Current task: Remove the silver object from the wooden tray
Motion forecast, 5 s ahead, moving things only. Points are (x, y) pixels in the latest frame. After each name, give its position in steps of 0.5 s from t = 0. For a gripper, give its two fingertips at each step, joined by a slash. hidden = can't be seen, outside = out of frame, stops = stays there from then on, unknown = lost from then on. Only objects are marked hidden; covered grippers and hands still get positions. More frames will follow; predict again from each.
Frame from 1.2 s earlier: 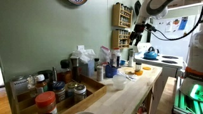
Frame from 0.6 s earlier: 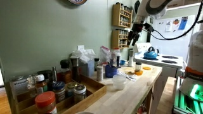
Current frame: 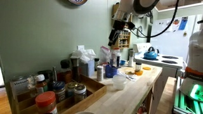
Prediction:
silver pepper grinder: (76, 71) (76, 71) (76, 71) (76, 71) (76, 71) (76, 71) (76, 71) (76, 71) (76, 71) (75, 66) (77, 61)
gripper: (113, 45)/(109, 46) (107, 47)/(103, 47) (89, 44)/(86, 45) (79, 51)/(77, 55) (79, 51)/(78, 54) (76, 53)/(75, 56) (75, 55)/(73, 59) (76, 58)/(74, 61) (75, 59)/(74, 62) (73, 57)/(71, 59) (77, 50)/(75, 49)

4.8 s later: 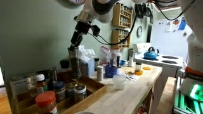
silver pepper grinder: (75, 63) (81, 58) (87, 53) (93, 48) (101, 49) (104, 51) (100, 53) (101, 57) (101, 59) (101, 61) (101, 63)
gripper: (74, 51)/(72, 51) (83, 52)/(80, 52) (88, 40)/(87, 39) (93, 37)/(91, 36) (103, 40)/(99, 39) (104, 42)/(101, 42) (102, 44)/(98, 43) (103, 48)/(99, 48) (101, 51)/(97, 52) (101, 54)/(96, 55) (101, 49)/(95, 50)

